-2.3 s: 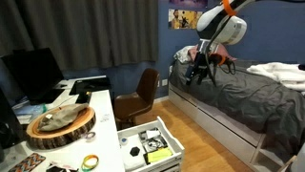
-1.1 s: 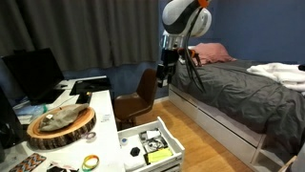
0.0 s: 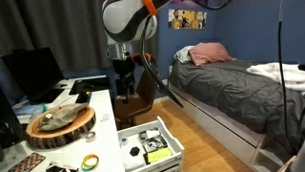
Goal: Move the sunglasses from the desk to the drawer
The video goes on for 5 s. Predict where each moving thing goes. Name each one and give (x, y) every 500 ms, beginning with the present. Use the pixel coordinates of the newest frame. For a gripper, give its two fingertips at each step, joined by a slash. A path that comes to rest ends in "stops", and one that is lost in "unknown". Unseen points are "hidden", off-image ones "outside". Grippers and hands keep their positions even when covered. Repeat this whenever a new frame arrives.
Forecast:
gripper: (133, 94)/(127, 103) (118, 103)/(111, 113) (88, 124)/(75, 138) (79, 140)/(66, 155) (77, 139)/(64, 154) (75, 145)/(60, 161) (74, 152)/(56, 169) (74, 155)/outside (72, 158)/(60, 170) (65, 163)/(62, 167) (59, 156)/(56, 159)

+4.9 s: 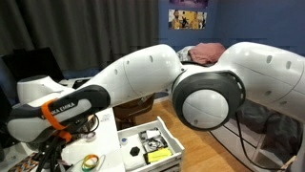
sunglasses with pale pink frame: (61, 168) (65, 156) (75, 150) (85, 148) (95, 148) (99, 147) (112, 146) (133, 146) (143, 141) (141, 144) (138, 149)
gripper: (60, 159)/(57, 162) (64, 147)/(60, 150) (75, 143)/(72, 145) (86, 140)/(83, 142) (100, 140)/(97, 141) (99, 140)/(96, 142) (115, 132)/(112, 133) (134, 135)/(131, 136) (142, 134)/(140, 136) (142, 134)/(140, 136) (140, 142)/(139, 144)

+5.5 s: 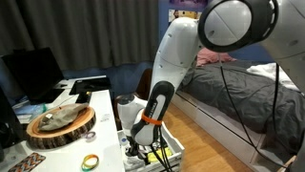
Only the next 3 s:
sunglasses with pale pink frame: (135, 153) (133, 160) stops
gripper: (137, 149)/(137, 152) (134, 153)/(134, 156) (133, 155)/(133, 159) (133, 144)/(130, 155) (144, 130)/(138, 143) (137, 125)/(131, 141) (113, 128)/(107, 147)

